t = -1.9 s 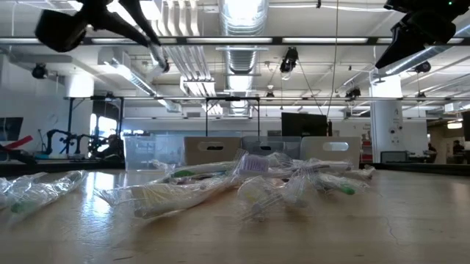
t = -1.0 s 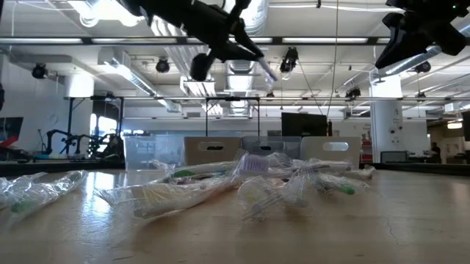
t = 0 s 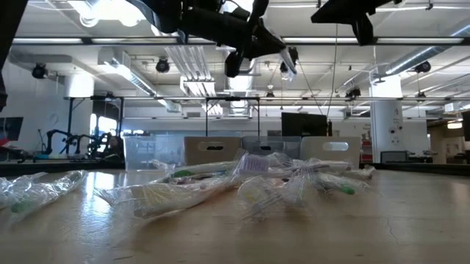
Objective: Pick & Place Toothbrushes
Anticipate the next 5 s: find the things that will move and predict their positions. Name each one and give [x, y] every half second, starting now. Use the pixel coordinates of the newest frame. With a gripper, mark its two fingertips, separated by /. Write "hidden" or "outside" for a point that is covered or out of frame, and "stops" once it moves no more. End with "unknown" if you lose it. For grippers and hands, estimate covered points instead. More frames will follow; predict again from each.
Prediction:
wrapped blue toothbrush: [285, 53] [291, 24] [295, 19] [300, 15] [300, 14] [302, 15] [295, 37] [285, 53] [273, 68] [271, 97] [271, 119]
robot's left gripper: [282, 49]/[283, 47] [291, 21]/[291, 18] [294, 1]/outside [294, 2]/outside [294, 5]/outside [277, 27]/[282, 9] [241, 43]/[248, 29] [220, 37]/[229, 27] [217, 37]/[227, 27] [210, 40]/[219, 30] [207, 40]/[216, 31]
robot's right gripper: [311, 22]/[311, 22] [302, 12]/[304, 20] [294, 11]/[299, 25] [291, 22]/[293, 26] [294, 21]/[294, 22] [295, 20]/[296, 21] [295, 37]/[296, 38] [286, 65]/[286, 66] [278, 73]/[278, 74] [274, 104]/[275, 104] [272, 122]/[273, 122]

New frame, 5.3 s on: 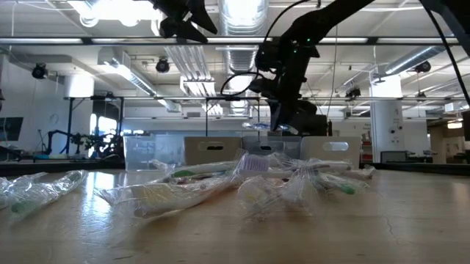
wrapped blue toothbrush: [270, 128] [270, 142] hidden hidden hidden hidden hidden hidden hidden hidden hidden
robot's left gripper: [206, 41]/[215, 33] [205, 42]/[215, 34] [205, 43]/[214, 35] [205, 43]/[214, 35] [205, 43]/[214, 35] [205, 43]/[214, 35] [205, 43]/[214, 35] [205, 43]/[214, 35] [205, 43]/[214, 35] [204, 44]/[213, 36] [200, 54]/[211, 44]
robot's right gripper: [274, 131]/[274, 131] [274, 154]/[275, 154] [275, 166]/[276, 166] [270, 156]/[277, 159] [267, 102]/[276, 107] [294, 44]/[297, 49] [335, 28]/[335, 30] [369, 53]/[369, 55] [381, 47]/[379, 50] stops

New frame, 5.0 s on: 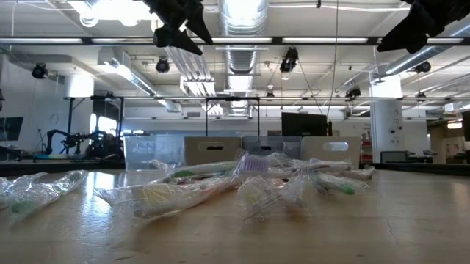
wrapped white toothbrush: [157, 184] [157, 184] [157, 184] [157, 184] [157, 184] [157, 184] [158, 183] [162, 152] [166, 112] [206, 68] [260, 37]
wrapped orange toothbrush: [187, 196] [187, 196] [187, 196] [187, 196] [187, 196] [188, 196] [199, 197] stops
robot's left gripper: [200, 54]/[211, 44] [195, 44]/[211, 30] [186, 46]/[214, 24] [136, 109]/[181, 96] [144, 145]/[184, 140] [137, 176]/[178, 175] [147, 182]/[178, 181] [147, 176]/[154, 176] [138, 123]/[142, 123] [205, 65]/[207, 64] [275, 28]/[276, 27]

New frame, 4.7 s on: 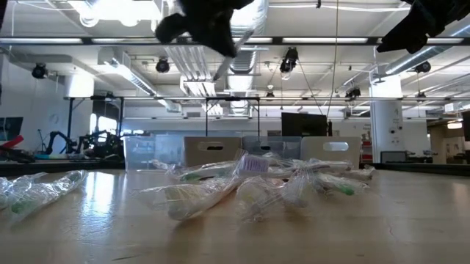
wrapped white toothbrush: [233, 54] [278, 26] [268, 28] [259, 30] [246, 46] [230, 71] [215, 96] [216, 104] [218, 121] hidden hidden
robot's left gripper: [232, 54]/[234, 53] [276, 27]/[277, 25] [272, 23]/[273, 21] [261, 14]/[261, 12] [236, 66]/[237, 65] [212, 105]/[213, 104] [205, 102]/[206, 101] [214, 100]/[216, 99] [216, 122]/[217, 122] [210, 135]/[211, 134] [208, 148]/[209, 147]

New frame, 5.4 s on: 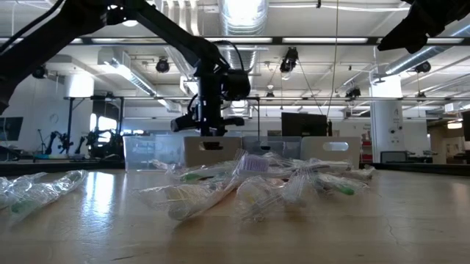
robot's left gripper: [208, 154]/[209, 153] [209, 155]/[214, 154] [208, 155]/[218, 153] [211, 146]/[221, 144] [223, 118]/[233, 114] [232, 63]/[242, 57] [250, 9]/outside outside outside outside [216, 10]/[195, 17]

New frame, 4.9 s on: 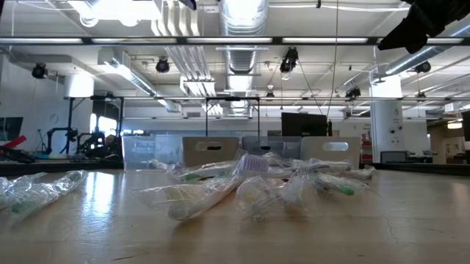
wrapped orange toothbrush: [202, 197] [202, 197] [202, 197] [202, 197] [206, 197] [219, 197] [227, 197] [201, 196] [184, 197] [187, 200] [189, 202]
robot's left gripper: outside/[193, 6] [220, 63]/[203, 71] [240, 93]/[228, 99] [245, 123]/[218, 135] [223, 178]/[195, 187] [239, 164]/[210, 176] [235, 173]/[205, 185] [205, 189]/[175, 198] [235, 151]/[211, 162] [227, 186]/[202, 196] [202, 235]/[186, 240]

